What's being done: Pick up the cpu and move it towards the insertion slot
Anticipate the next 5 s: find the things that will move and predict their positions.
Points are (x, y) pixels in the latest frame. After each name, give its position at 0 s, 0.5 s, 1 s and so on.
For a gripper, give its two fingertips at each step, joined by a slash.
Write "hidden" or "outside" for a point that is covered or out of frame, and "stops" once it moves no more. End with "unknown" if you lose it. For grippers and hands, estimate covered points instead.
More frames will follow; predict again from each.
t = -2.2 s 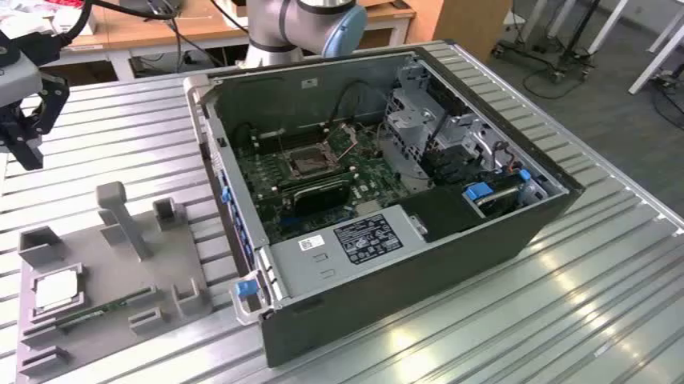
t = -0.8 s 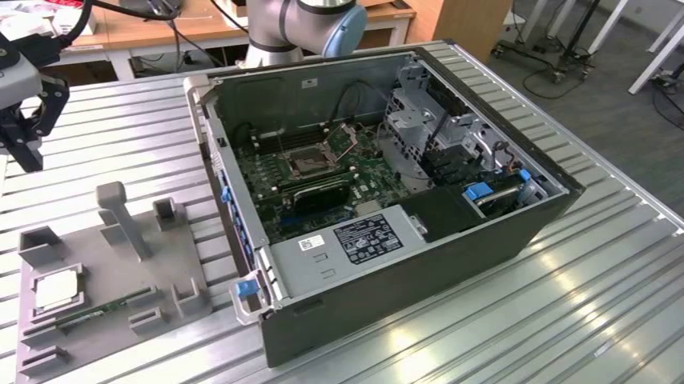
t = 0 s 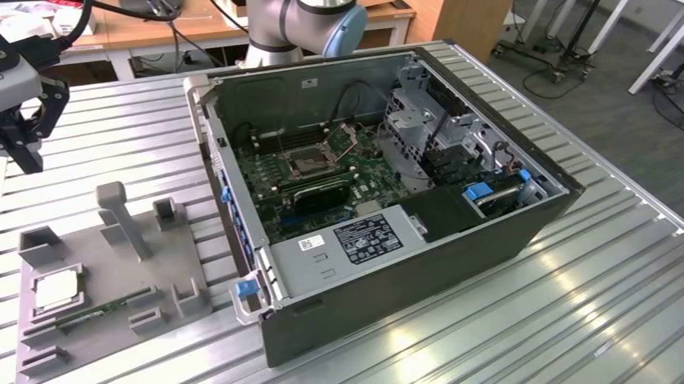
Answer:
gripper: (108, 225)/(108, 225) (108, 226)/(108, 226) (109, 228)/(108, 228) (109, 230)/(108, 230) (109, 231)/(108, 231) (109, 234)/(108, 234) (108, 234)/(107, 234) (106, 235)/(105, 235) (103, 236)/(102, 237) (100, 238)/(99, 238) (97, 241)/(96, 241)

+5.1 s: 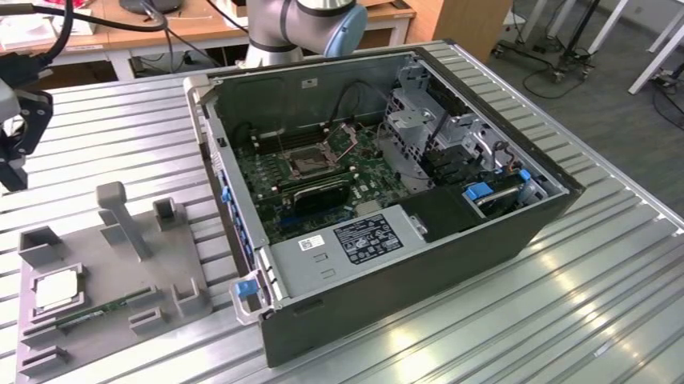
gripper: (96, 241)/(96, 241) (93, 244)/(92, 244) (89, 248)/(89, 248) (87, 252)/(86, 252) (86, 253)/(85, 253) (86, 253)/(86, 253) (89, 256)/(88, 257) (92, 261)/(91, 261) (94, 264)/(94, 265) (95, 267)/(94, 267) (95, 272)/(95, 273)

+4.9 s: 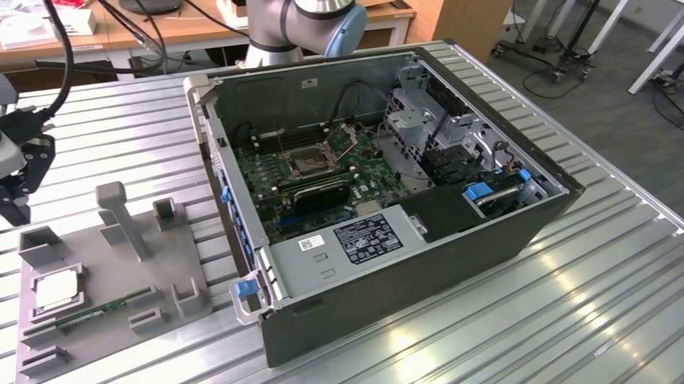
gripper: (95, 271)/(95, 271) (95, 278)/(95, 278) (97, 283)/(96, 284) (96, 289)/(96, 289) (94, 295)/(93, 295) (92, 300)/(91, 300) (90, 304)/(90, 304) (90, 304)/(90, 304) (91, 304)/(90, 305) (93, 308)/(93, 308) (96, 313)/(95, 313)

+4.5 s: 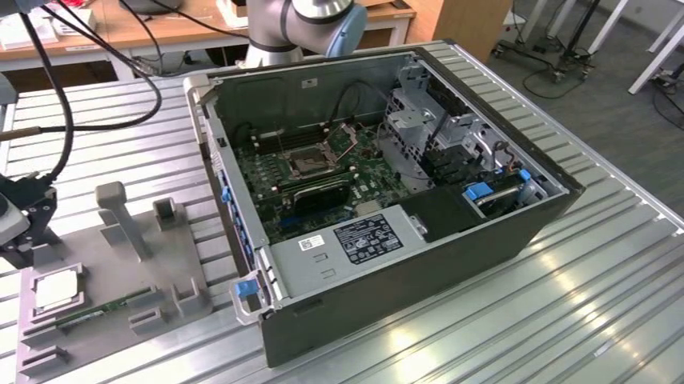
gripper: (93, 308)/(93, 308) (96, 313)/(95, 313) (98, 317)/(98, 317) (100, 319)/(100, 319) (102, 321)/(102, 321) stops

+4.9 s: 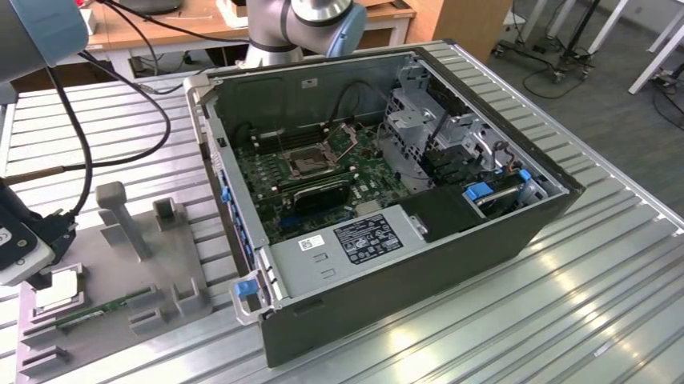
gripper: (104, 325)/(104, 325) (104, 325)/(104, 325) (107, 324)/(102, 326) (115, 321)/(93, 329) (122, 318)/(84, 332) stops

